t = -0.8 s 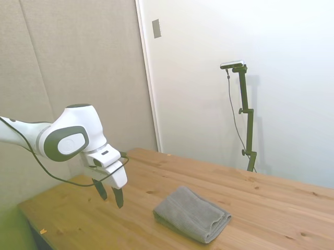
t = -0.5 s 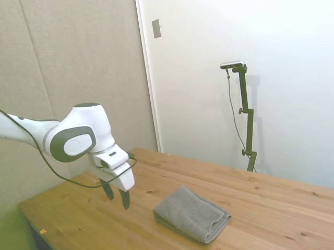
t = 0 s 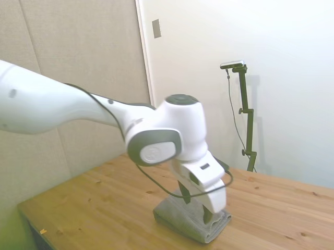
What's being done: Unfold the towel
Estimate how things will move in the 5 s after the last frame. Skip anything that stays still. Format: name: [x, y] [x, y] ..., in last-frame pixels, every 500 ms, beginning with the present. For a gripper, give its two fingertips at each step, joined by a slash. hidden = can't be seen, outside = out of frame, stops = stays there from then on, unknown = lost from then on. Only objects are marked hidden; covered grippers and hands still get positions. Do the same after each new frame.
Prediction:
gray towel: [192, 214] [192, 214] [192, 214] [192, 214] [192, 214] [189, 211] [186, 208] [183, 206] [174, 201] [168, 202] [161, 206]
gripper: [203, 219]/[185, 201] [212, 240]/[193, 219] [204, 246]/[186, 223] [210, 248]/[192, 225] [211, 247]/[194, 224] [211, 248]/[193, 224] [206, 238]/[200, 232] [180, 181]/[180, 180] [150, 164]/[150, 164] [130, 168]/[130, 168] [117, 181]/[114, 181]

